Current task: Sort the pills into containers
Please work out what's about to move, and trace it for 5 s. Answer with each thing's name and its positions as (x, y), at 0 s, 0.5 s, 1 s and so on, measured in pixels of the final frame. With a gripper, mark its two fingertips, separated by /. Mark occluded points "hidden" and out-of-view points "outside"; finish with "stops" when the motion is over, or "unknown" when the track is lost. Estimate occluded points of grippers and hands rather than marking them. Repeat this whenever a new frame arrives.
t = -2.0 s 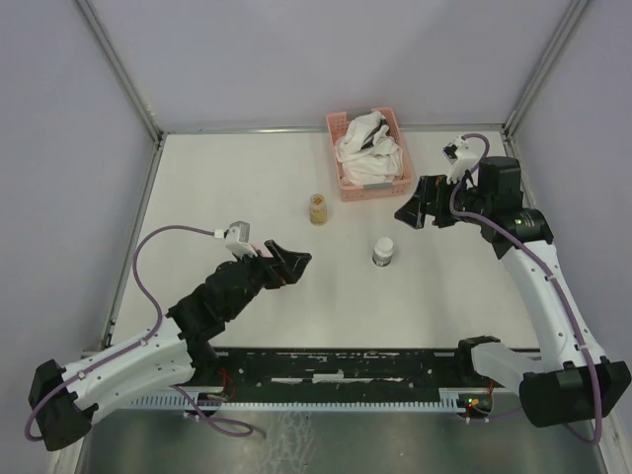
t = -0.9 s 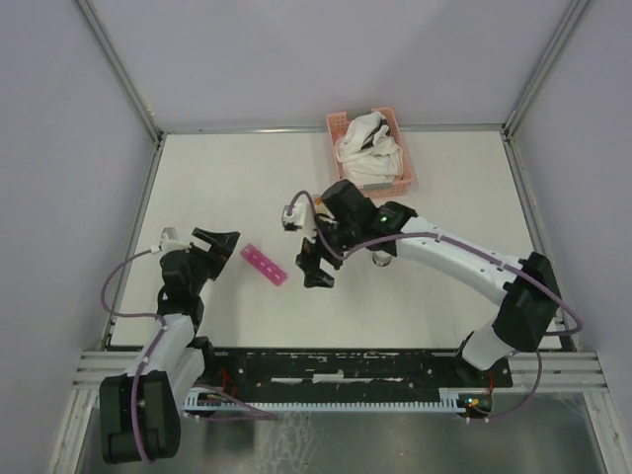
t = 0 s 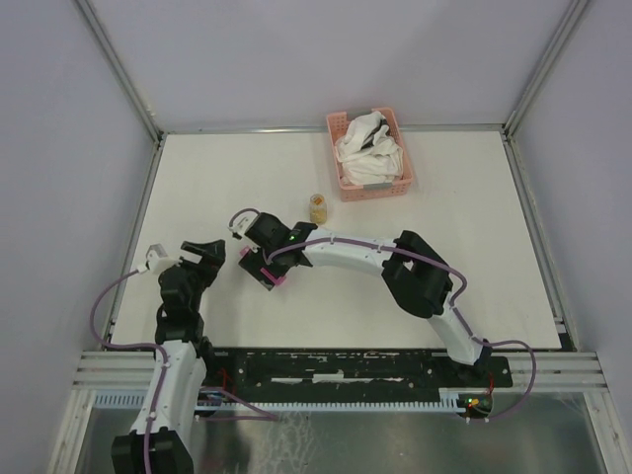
pink pill organizer: (264, 265) (264, 265) (265, 266) (286, 236) (299, 238) (307, 236) (305, 240) (303, 243) (302, 245) (303, 250) (304, 251)
robot's left gripper: (208, 263)/(220, 242) (207, 263)/(220, 242) (215, 265)/(227, 245) (241, 249)/(248, 240) (282, 251)/(286, 246) (303, 248)/(316, 236) (305, 243)/(313, 234) (307, 242)/(312, 235) (308, 240)/(311, 236) (302, 246)/(306, 242) (305, 248)/(309, 243)
robot's right gripper: (266, 281)/(284, 259) (272, 283)/(286, 265) (279, 280)/(287, 268) (302, 256)/(310, 244) (318, 261)/(325, 250) (326, 258)/(333, 246) (323, 264)/(330, 251) (323, 265)/(330, 252) (322, 267)/(330, 252) (328, 272)/(340, 245) (324, 280)/(333, 259)

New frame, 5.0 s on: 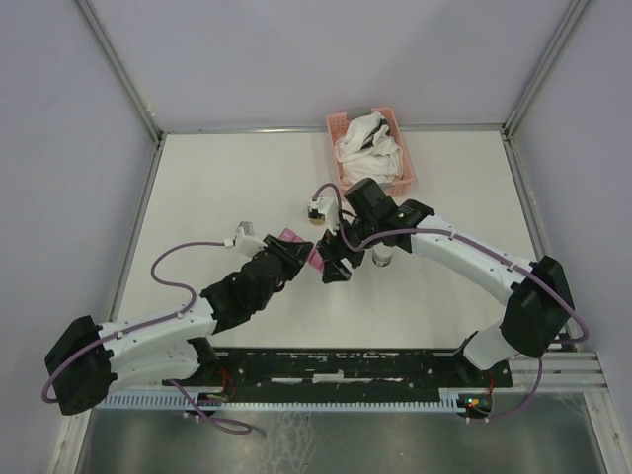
robot's right gripper: (324, 280)/(333, 259) (325, 277)/(334, 259) (325, 278)/(333, 260) (326, 275)/(332, 263) (327, 273)/(331, 263) (332, 265)/(342, 249) (323, 282)/(332, 255) (324, 281)/(334, 256) (334, 266)/(345, 244) (337, 263)/(347, 244) (336, 264)/(344, 250)

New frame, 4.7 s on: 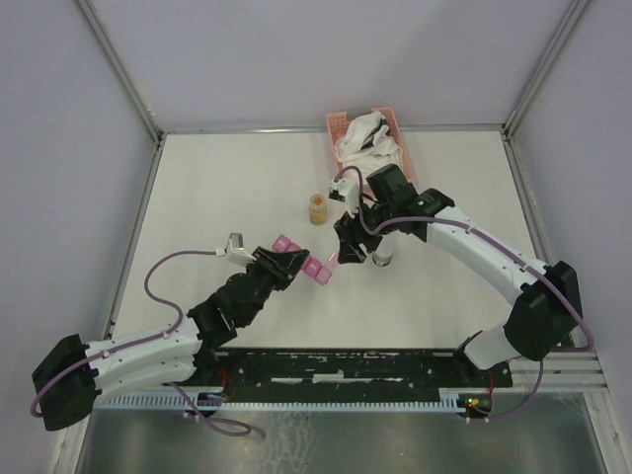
pink pill organizer: (302, 260) (302, 262) (299, 263) (302, 263) (304, 264) (309, 265) (314, 269) stops
robot's left gripper: (303, 254)/(306, 250) (304, 254)/(307, 252) (301, 255)/(303, 253) (291, 262)/(294, 259) (297, 262)/(300, 258) (305, 264)/(311, 253) (313, 275)/(322, 256) (311, 283)/(325, 270) (323, 257)/(347, 267) (315, 262)/(338, 272) (311, 268)/(333, 277)
robot's right gripper: (339, 260)/(349, 244) (335, 265)/(343, 254) (336, 265)/(345, 252) (338, 260)/(347, 249) (338, 264)/(347, 254) (339, 265)/(348, 255) (340, 266)/(348, 256) (342, 265)/(350, 253) (380, 234)/(393, 215) (384, 247)/(401, 225) (382, 251)/(394, 233)

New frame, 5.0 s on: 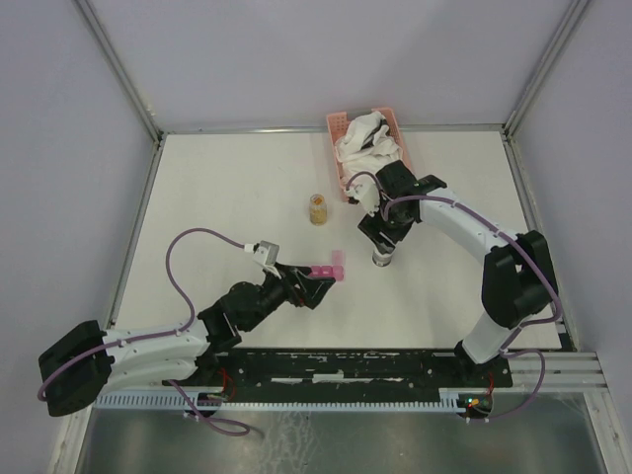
white pill bottle: (383, 252) (383, 252) (372, 254) (358, 268) (351, 278) (352, 280) (358, 294) (355, 292) (346, 290) (340, 285) (339, 283)
white bottle cap: (384, 245) (384, 245) (378, 247) (366, 260) (358, 271) (359, 273) (366, 288) (363, 286) (353, 283) (346, 277) (345, 275)
robot's left gripper: (311, 268)/(333, 277) (311, 269)/(333, 278) (326, 269)/(344, 287) (327, 258)/(346, 280) (348, 272)/(363, 292) (358, 281)/(366, 295) (359, 294)/(363, 310) (359, 293)/(364, 308) (343, 286)/(354, 301) (336, 278)/(350, 293) (337, 278)/(350, 292)
robot's right gripper: (382, 251)/(394, 234) (384, 251)/(391, 241) (380, 250)/(386, 238) (367, 269)/(367, 257) (361, 275)/(361, 265) (362, 278)/(361, 267) (372, 294)/(362, 281) (378, 305)/(365, 277) (350, 278)/(353, 257) (348, 276)/(354, 265) (346, 280)/(352, 272)

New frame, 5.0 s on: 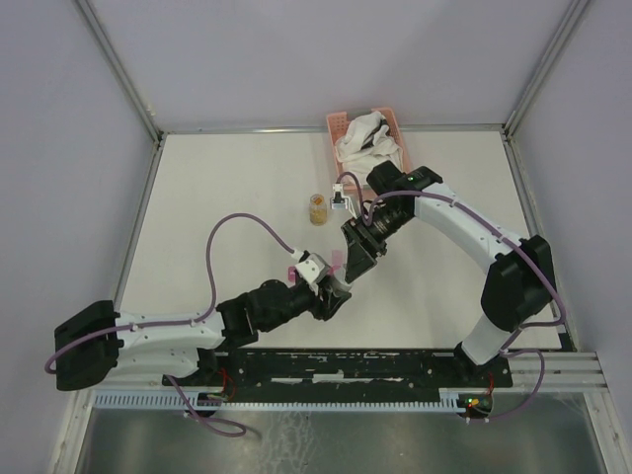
white pill bottle: (339, 283) (340, 283) (348, 291) (361, 305) (355, 294) (348, 287) (341, 279) (339, 279) (339, 280) (342, 286) (347, 290)
white bottle cap: (345, 276) (346, 276) (356, 284) (370, 298) (364, 287) (356, 279) (348, 272) (345, 271) (345, 272) (350, 278) (356, 283)
robot's left gripper: (337, 278)/(350, 293) (338, 279)/(351, 294) (349, 287)/(358, 304) (364, 302)/(369, 320) (353, 290)/(362, 306) (340, 274)/(352, 289) (338, 272)/(351, 287) (339, 272)/(351, 286) (339, 271)/(351, 286) (346, 283)/(355, 300) (346, 286)/(355, 303)
robot's right gripper: (346, 280)/(351, 272) (347, 275)/(349, 272) (363, 288)/(358, 277) (381, 305)/(371, 292) (381, 304)/(365, 268) (351, 273)/(356, 259) (349, 275)/(355, 265) (345, 273)/(351, 266) (346, 269)/(350, 265) (357, 286)/(352, 274) (361, 290)/(350, 277)

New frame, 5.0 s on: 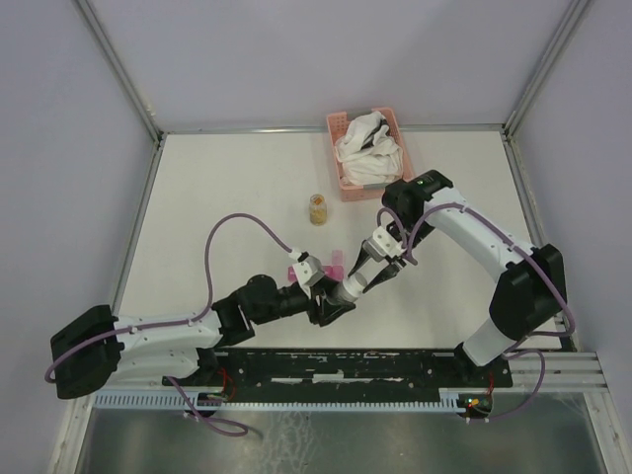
white pill bottle: (348, 290) (349, 292) (351, 292) (350, 290) (350, 285) (340, 268) (336, 261) (334, 261) (335, 262) (346, 281) (336, 280)
white bottle cap: (357, 283) (359, 286) (361, 286) (360, 284) (359, 278) (347, 260) (343, 253) (341, 253) (343, 254) (357, 275) hidden
robot's left gripper: (346, 286)/(355, 303) (349, 288)/(355, 305) (352, 289)/(357, 306) (351, 286)/(356, 302) (350, 282)/(356, 299) (341, 264)/(351, 280) (334, 252)/(346, 269) (334, 251)/(346, 268) (335, 254)/(347, 271) (347, 275)/(354, 294) (340, 276)/(348, 295)
robot's right gripper: (361, 290)/(350, 276) (364, 292)/(352, 280) (367, 294)/(354, 282) (370, 298)/(349, 278) (368, 294)/(343, 262) (355, 257)/(354, 224) (344, 245)/(356, 233) (340, 252)/(350, 244) (345, 254)/(348, 248) (365, 281)/(354, 268) (367, 267)/(357, 253)

